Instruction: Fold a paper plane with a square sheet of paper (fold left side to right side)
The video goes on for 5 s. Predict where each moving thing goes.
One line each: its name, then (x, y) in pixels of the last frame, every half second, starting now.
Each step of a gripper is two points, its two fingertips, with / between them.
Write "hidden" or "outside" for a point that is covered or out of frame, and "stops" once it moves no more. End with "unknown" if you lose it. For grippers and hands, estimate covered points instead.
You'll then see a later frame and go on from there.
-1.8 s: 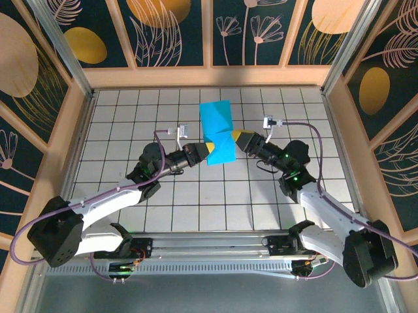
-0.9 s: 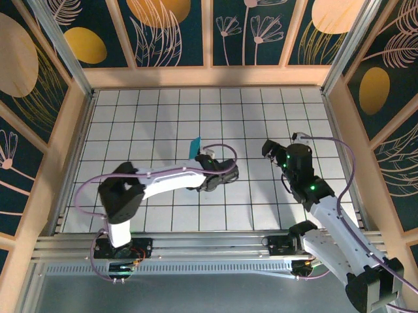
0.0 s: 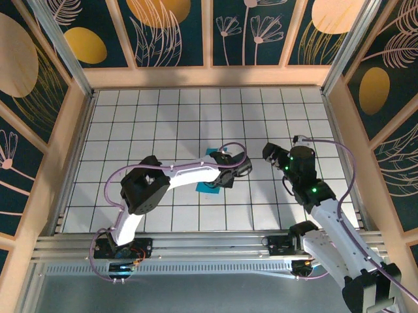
robot's left gripper: (214, 178)/(221, 179) (213, 164)/(223, 162) (189, 163)/(200, 158) (184, 163)/(196, 157) (191, 172)/(201, 168) (196, 175)/(204, 173) (198, 174)/(203, 172) (198, 173)/(204, 171) (199, 172)/(205, 169) (197, 174)/(203, 172) (199, 174)/(203, 173)
robot's right gripper: (269, 146)/(287, 153) (254, 154)/(263, 159) (226, 168)/(226, 168) (221, 170)/(221, 170) stops

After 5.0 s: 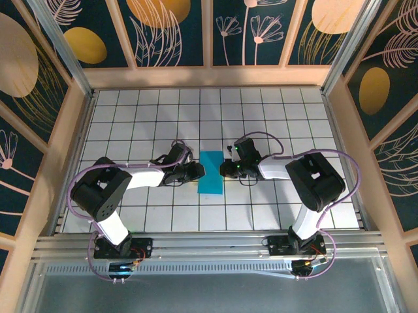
robot's left gripper: (199, 174)/(203, 172) (200, 173)/(203, 172) (201, 173)/(201, 173) (201, 175)/(201, 175) (202, 175)/(202, 175) (202, 174)/(202, 174) (194, 173)/(201, 169) (201, 158)/(203, 157) (207, 169)/(207, 169) stops
robot's right gripper: (220, 172)/(221, 172) (220, 172)/(220, 172) (219, 166)/(226, 165) (212, 186)/(224, 178) (203, 199)/(214, 186) (204, 190)/(207, 187) (206, 188)/(206, 188) (208, 192)/(208, 192) (207, 192)/(207, 192) (212, 191)/(212, 191) (215, 186)/(215, 186)

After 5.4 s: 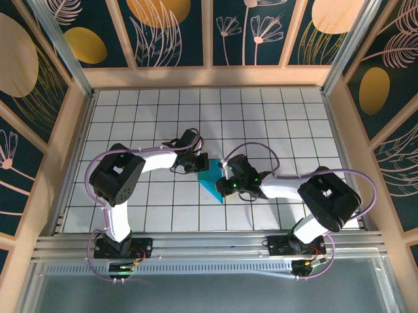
robot's left gripper: (207, 168)/(207, 168) (206, 168)/(207, 168) (206, 168)/(207, 168) (207, 168)/(207, 168) (207, 167)/(207, 167) (203, 157)/(208, 156) (188, 156)/(192, 155) (200, 177)/(202, 177) (208, 176)/(210, 176) (208, 178)/(209, 177) (204, 180)/(206, 180)

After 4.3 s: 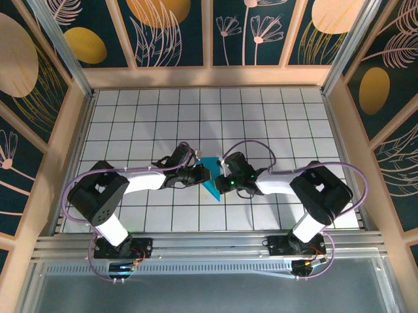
robot's right gripper: (217, 184)/(217, 184) (216, 183)/(217, 183) (216, 183)/(217, 183) (216, 183)/(216, 183) (216, 183)/(217, 183) (215, 176)/(222, 174) (216, 189)/(216, 189) (214, 194)/(215, 194) (215, 196)/(215, 196) stops

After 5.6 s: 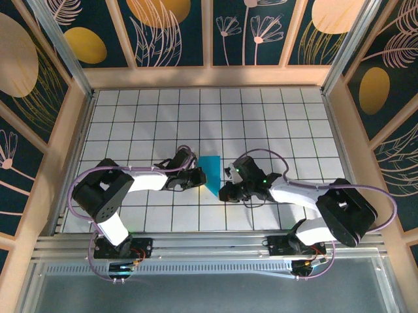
robot's left gripper: (203, 181)/(204, 180) (203, 180)/(204, 180) (203, 180)/(205, 180) (199, 179)/(201, 178) (208, 184)/(209, 184) (210, 182)/(211, 181) (209, 180)/(210, 179) (209, 179)/(210, 178) (189, 165)/(190, 165) (200, 170)/(201, 170) (208, 174)/(208, 174)

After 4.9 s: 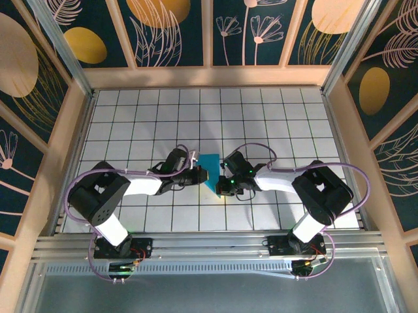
robot's left gripper: (207, 176)/(207, 176) (206, 177)/(206, 177) (205, 175)/(206, 175) (206, 174)/(206, 174) (206, 174)/(206, 174) (206, 174)/(206, 174) (206, 176)/(206, 176) (200, 171)/(205, 170) (186, 172)/(195, 168) (191, 171)/(199, 165) (199, 171)/(204, 167)
robot's right gripper: (219, 192)/(219, 192) (219, 192)/(219, 192) (218, 187)/(219, 187) (211, 183)/(211, 183) (211, 184)/(211, 184) (219, 192)/(219, 192) (228, 179)/(232, 180) (222, 178)/(229, 178) (214, 177)/(215, 177) (216, 174)/(216, 174) (217, 174)/(217, 174)

